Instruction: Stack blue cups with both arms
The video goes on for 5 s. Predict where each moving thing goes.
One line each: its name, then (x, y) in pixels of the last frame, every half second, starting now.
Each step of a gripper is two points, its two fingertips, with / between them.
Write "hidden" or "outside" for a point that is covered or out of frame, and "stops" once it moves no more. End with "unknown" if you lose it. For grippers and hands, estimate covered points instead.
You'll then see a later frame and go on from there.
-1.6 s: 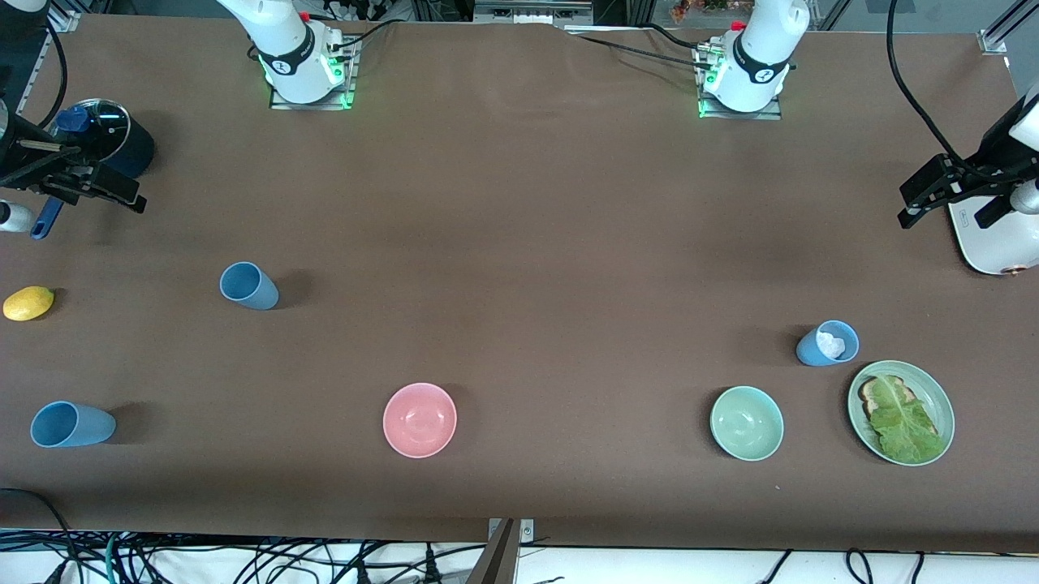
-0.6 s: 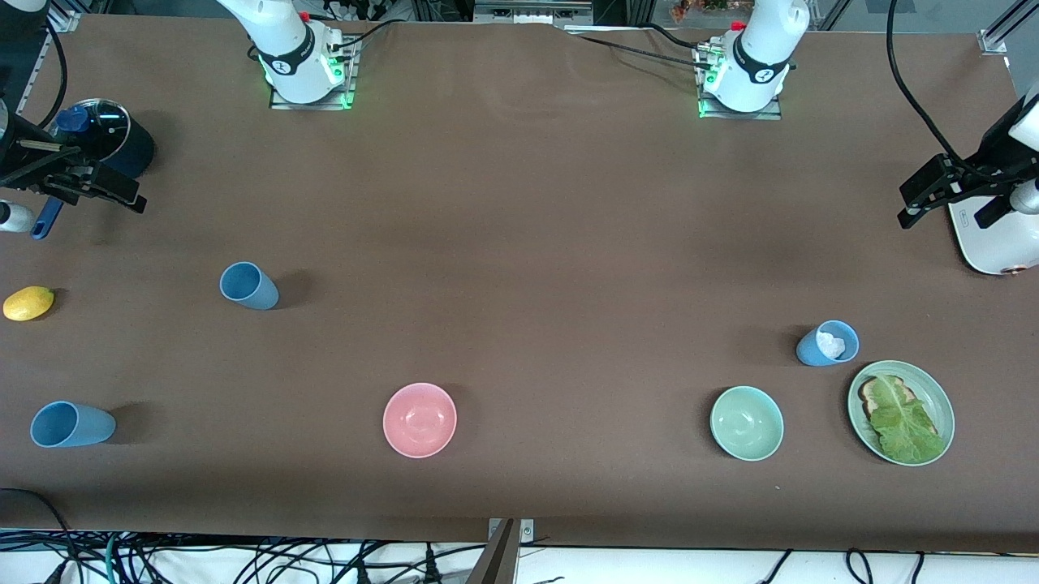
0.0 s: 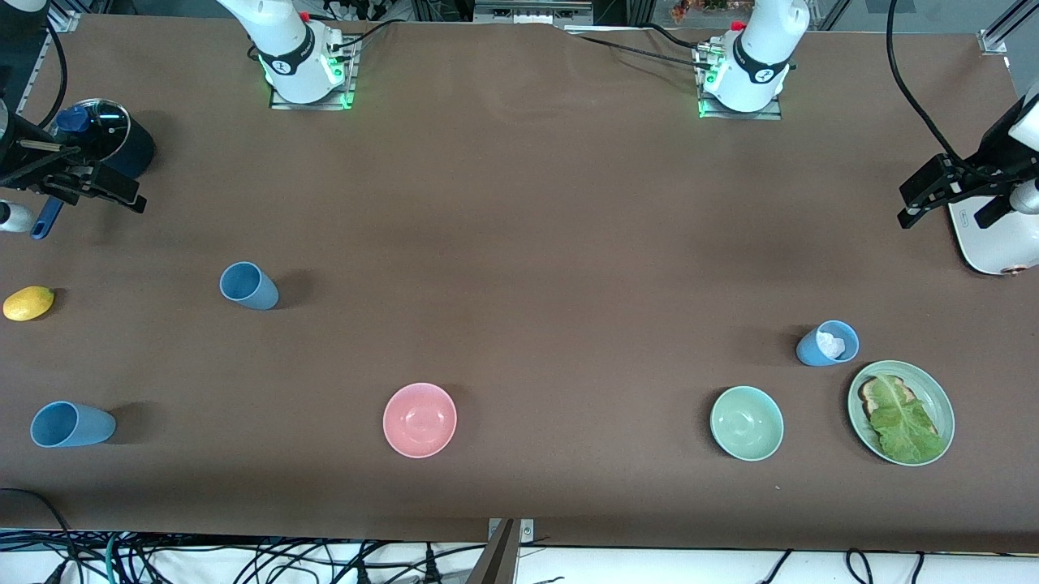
robot's left gripper: (904, 222)/(975, 221) (904, 222)/(975, 221) (904, 222)/(975, 222) (895, 235)/(965, 236) (874, 281)/(939, 282) (868, 321)/(928, 324) (865, 348)/(923, 354) (858, 353)/(912, 364) (848, 342)/(894, 352) (849, 333)/(893, 343) (840, 334)/(881, 343)

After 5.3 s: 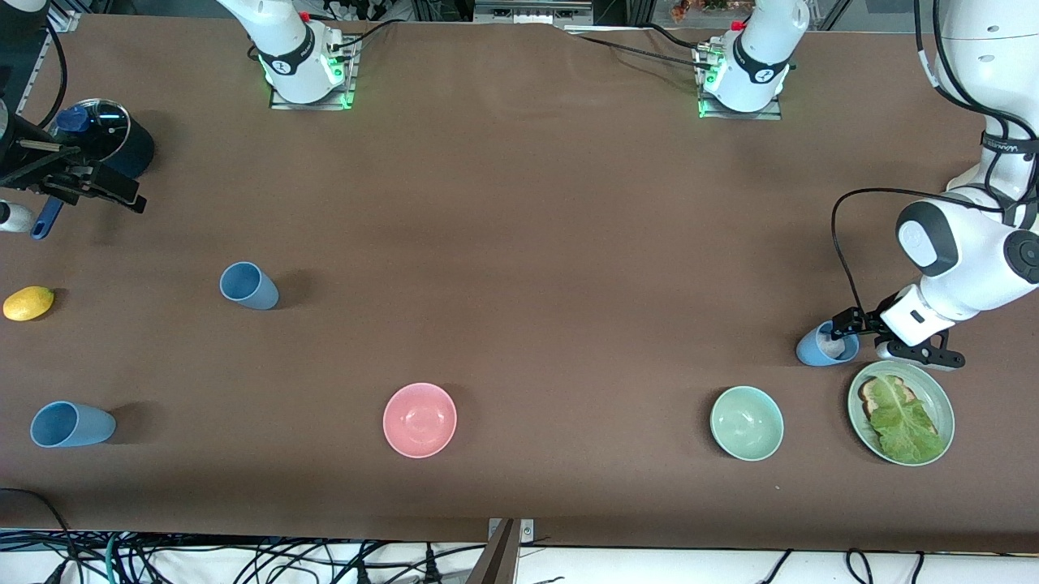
blue cup with white paper inside: (828, 344) (828, 344) (830, 346) (820, 346) (783, 337) (732, 324) (637, 290) (550, 255) (519, 269) (519, 275) (518, 279)
robot's left gripper: (836, 336)/(877, 343) (828, 342)/(857, 343) (841, 344)/(843, 344) (851, 354)/(854, 354) (835, 353)/(838, 353) (748, 322)/(751, 321) (653, 286)/(655, 285) (567, 250)/(570, 249) (535, 265)/(538, 264) (534, 273)/(537, 271) (528, 279)/(539, 274)
robot's right gripper: (80, 200)/(141, 207) (80, 200)/(141, 207) (80, 200)/(141, 207) (80, 200)/(141, 207) (80, 200)/(141, 207) (80, 200)/(141, 207) (80, 200)/(141, 208) (132, 232)/(191, 236) (136, 266)/(190, 272) (164, 284)/(213, 285) (186, 282)/(232, 283)

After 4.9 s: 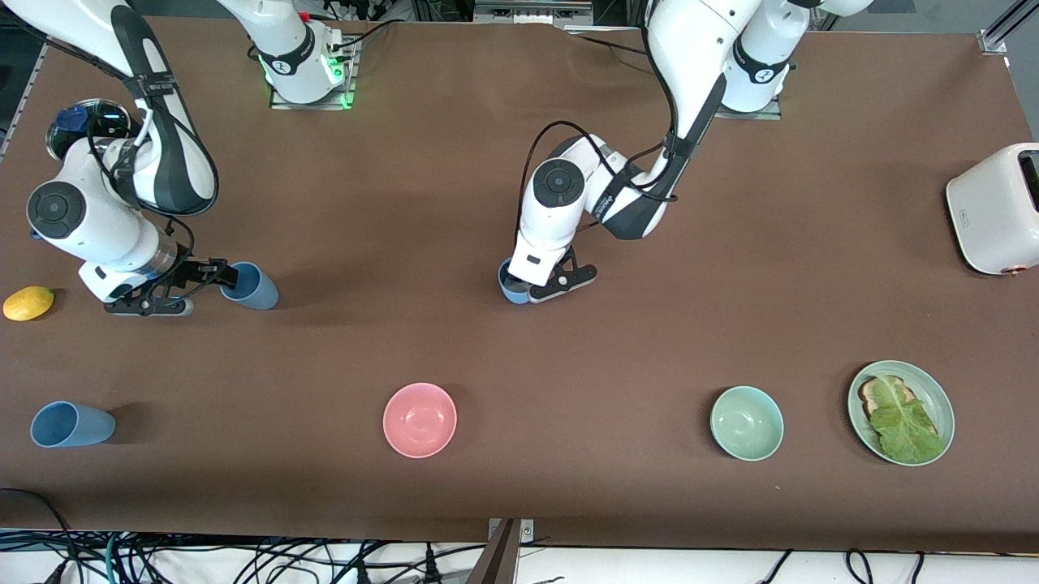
empty blue cup: (248, 286) (248, 285) (252, 282) (304, 280) (402, 256) (489, 255) (515, 262) stops
robot's left gripper: (529, 278)/(539, 274) (528, 274)/(547, 266) (538, 269)/(577, 251) (631, 256)/(680, 235) (770, 245)/(828, 238) (873, 234)/(935, 240) (926, 203)/(991, 210) (919, 191)/(984, 201) (932, 190)/(997, 201) (934, 189)/(999, 201) (924, 193)/(995, 206)
robot's right gripper: (184, 284)/(230, 285) (195, 279)/(235, 280) (224, 281)/(228, 282) (270, 279)/(272, 280) (385, 248)/(387, 249) (479, 244)/(482, 245) (492, 249)/(494, 250) (494, 255)/(496, 256) stops

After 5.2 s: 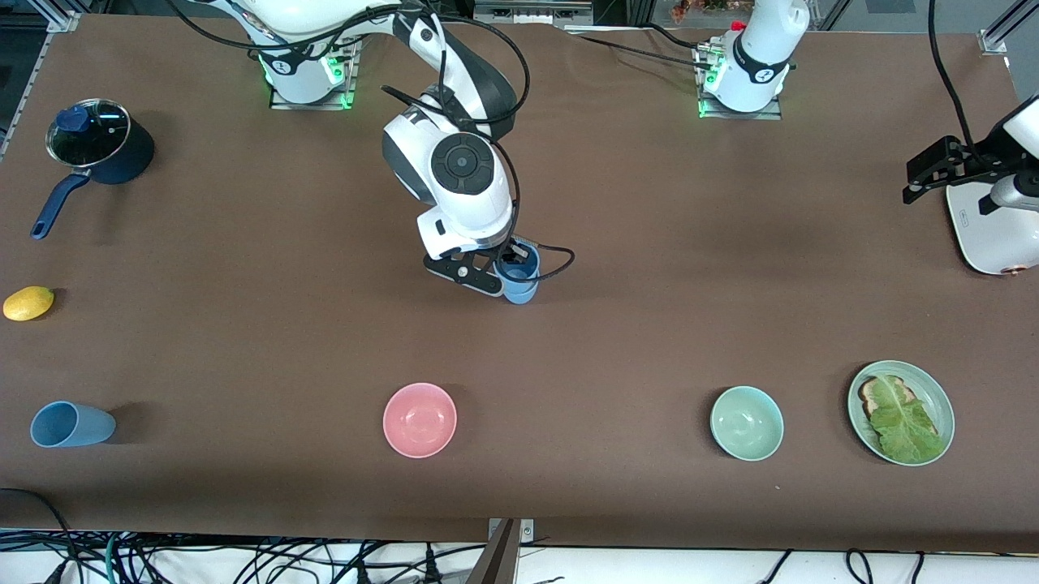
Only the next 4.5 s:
robot's right gripper: (494, 259)/(497, 260) (495, 257)/(498, 258) (495, 258)/(498, 259) (481, 256)/(510, 267) (430, 266)/(479, 279) (324, 277)/(380, 284) (183, 259)/(243, 258) (90, 187)/(158, 189) (85, 176)/(149, 179) (92, 182)/(155, 185)

